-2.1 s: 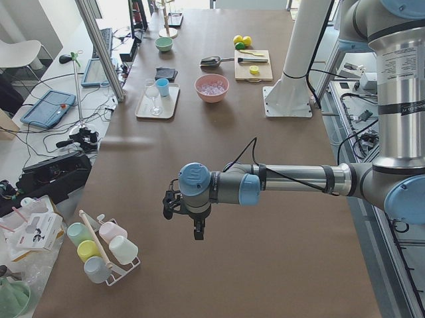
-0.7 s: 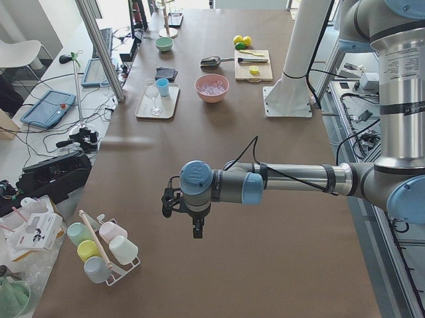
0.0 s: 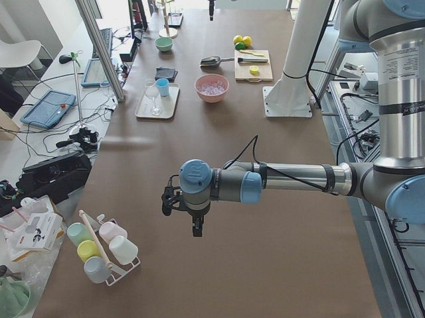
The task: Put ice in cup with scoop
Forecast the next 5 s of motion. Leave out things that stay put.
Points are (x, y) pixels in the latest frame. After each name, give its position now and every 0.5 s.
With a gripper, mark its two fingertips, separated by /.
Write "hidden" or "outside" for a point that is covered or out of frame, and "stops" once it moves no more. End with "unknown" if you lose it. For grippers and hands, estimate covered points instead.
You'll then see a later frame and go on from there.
metal scoop: (214, 62) (214, 62) (214, 62) (214, 62) (214, 62) (214, 62) (214, 62) (215, 61) (216, 61) (213, 55) (207, 46)
robot's left gripper: (199, 231)/(200, 207) (199, 226)/(201, 202) (200, 218)/(201, 194) (204, 200)/(203, 179) (209, 191)/(208, 170) (211, 172)/(211, 153) (213, 156)/(218, 139) (215, 141)/(224, 126) (214, 131)/(228, 121) (215, 118)/(231, 115) (222, 107)/(238, 108)
robot's right gripper: (211, 22)/(212, 16) (216, 38)/(218, 32) (225, 54)/(226, 47) (231, 64)/(231, 57) (231, 66)/(231, 58) (231, 66)/(231, 59) (229, 67)/(230, 59) (229, 66)/(229, 61) (230, 65)/(230, 63) (229, 61)/(229, 59) (221, 47)/(221, 45)

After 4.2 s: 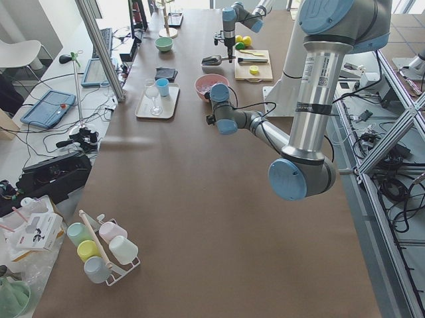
metal scoop: (216, 60) (210, 51) (204, 42) (199, 34) (201, 37) (205, 41) (217, 50) (219, 56) (219, 61) (218, 66) (217, 70)
robot's left gripper: (214, 124)/(229, 117) (218, 112)/(233, 112) (223, 106)/(238, 108) (220, 107)/(235, 108) (216, 108)/(231, 110) (209, 109)/(224, 110) (206, 106)/(220, 108) (206, 102)/(221, 105) stops
robot's right gripper: (231, 64)/(231, 62) (226, 56)/(226, 55) (216, 39)/(215, 37) (215, 35)/(214, 33) (217, 34)/(215, 32) (220, 35)/(218, 33) (231, 37)/(228, 35) (233, 40)/(230, 39) (229, 43)/(226, 42) (227, 46)/(224, 45) (227, 49)/(224, 48)

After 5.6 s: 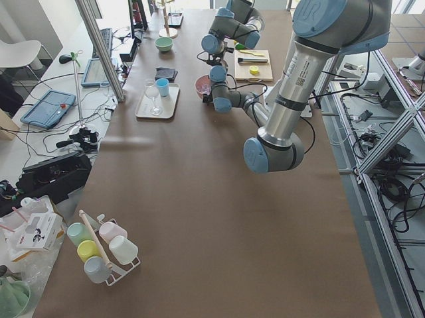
robot's right gripper: (227, 50)/(224, 49) (226, 55)/(223, 54) (224, 61)/(221, 60) (224, 61)/(221, 61) (224, 62)/(221, 61) (223, 65)/(220, 64) (223, 67)/(220, 67) (224, 68)/(221, 67) (225, 70)/(222, 69) (226, 71)/(223, 71) (220, 69)/(217, 68)

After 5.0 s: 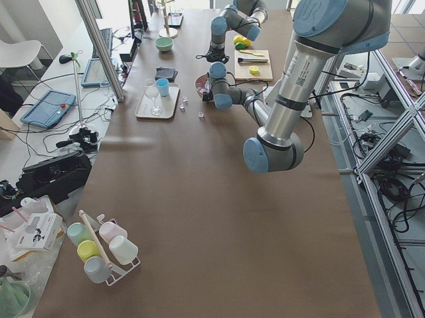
metal scoop: (211, 81) (210, 81) (209, 81) (209, 81) (207, 80) (205, 77) (199, 70) (194, 64) (188, 58) (184, 55) (179, 55)
robot's right gripper: (220, 68)/(217, 68) (218, 69)/(215, 68) (217, 70)/(214, 70) (218, 72)/(215, 71) (218, 73)/(215, 72) (216, 72)/(213, 71) (213, 70)/(210, 69) (209, 66)/(206, 65) (204, 62)/(203, 61) (202, 59)/(201, 57) (196, 57)/(195, 55)

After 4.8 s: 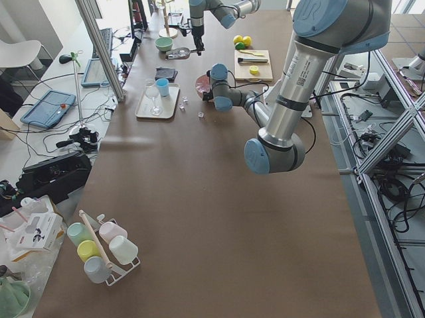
metal scoop: (181, 54) (175, 56) (169, 58) (170, 60) (171, 63) stops
robot's right gripper: (200, 57)/(199, 55) (190, 59)/(189, 57) (187, 56)/(186, 54) (189, 52)/(187, 50) (191, 54)/(189, 52) stops

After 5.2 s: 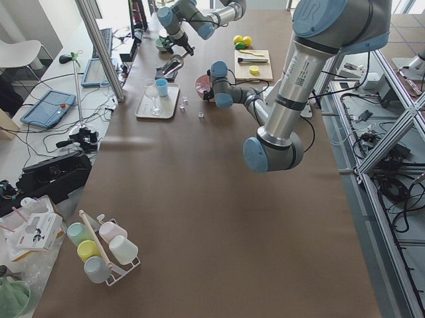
metal scoop: (174, 64) (184, 56) (188, 49) (191, 46) (198, 50) (206, 55) (207, 57) (209, 59) stops
robot's left gripper: (209, 101)/(224, 100) (209, 101)/(224, 100) (208, 102)/(224, 100) (207, 113)/(223, 109) (199, 132)/(215, 127) (191, 165)/(207, 156) (188, 204)/(199, 187) (191, 235)/(199, 212) (199, 252)/(203, 227) stops
robot's right gripper: (193, 56)/(191, 54) (202, 52)/(200, 50) (207, 46)/(206, 44) (206, 46)/(206, 44) (211, 51)/(212, 50) (222, 59)/(222, 57) (225, 62)/(226, 60) (226, 64)/(226, 62) (226, 64)/(226, 63) (226, 66)/(226, 62) (225, 67)/(226, 59)

